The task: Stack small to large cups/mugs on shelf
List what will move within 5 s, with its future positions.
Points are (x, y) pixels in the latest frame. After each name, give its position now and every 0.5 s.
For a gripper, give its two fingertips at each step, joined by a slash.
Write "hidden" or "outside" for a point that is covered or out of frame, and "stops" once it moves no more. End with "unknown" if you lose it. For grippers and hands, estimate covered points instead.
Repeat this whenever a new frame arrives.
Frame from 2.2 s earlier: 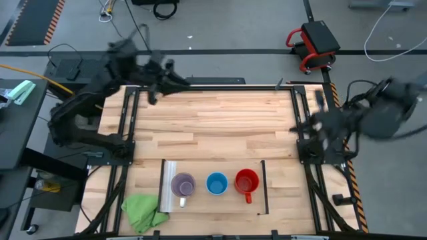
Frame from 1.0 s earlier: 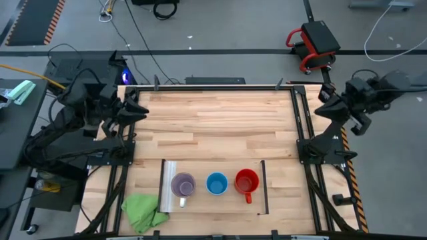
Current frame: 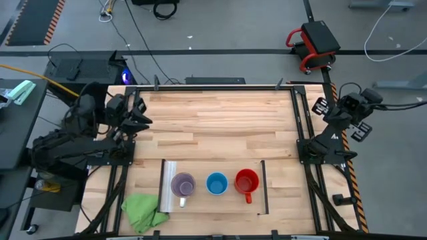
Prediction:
robot's left gripper: (152, 122)/(149, 126) (152, 123)/(149, 127) (158, 129)/(155, 132) (163, 134)/(160, 137) (150, 131)/(147, 135) (143, 130)/(140, 134) (154, 131)/(151, 134) (163, 120)/(162, 123) (161, 112)/(162, 115) stops
robot's right gripper: (326, 121)/(325, 120) (320, 128)/(319, 128) (313, 136)/(312, 135) (307, 142)/(306, 142) (307, 142)/(307, 142) (311, 142)/(310, 142) (306, 147)/(306, 147) (288, 149)/(288, 149) (276, 139)/(276, 139) (274, 144)/(274, 144) (279, 164)/(279, 164)

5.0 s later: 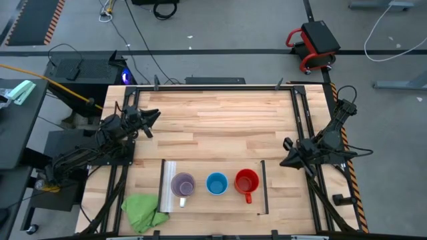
robot's right gripper: (279, 164)/(279, 164) (282, 172)/(282, 171) (276, 163)/(276, 162) (267, 141)/(267, 141) (266, 143)/(266, 142) (265, 136)/(265, 135) stops

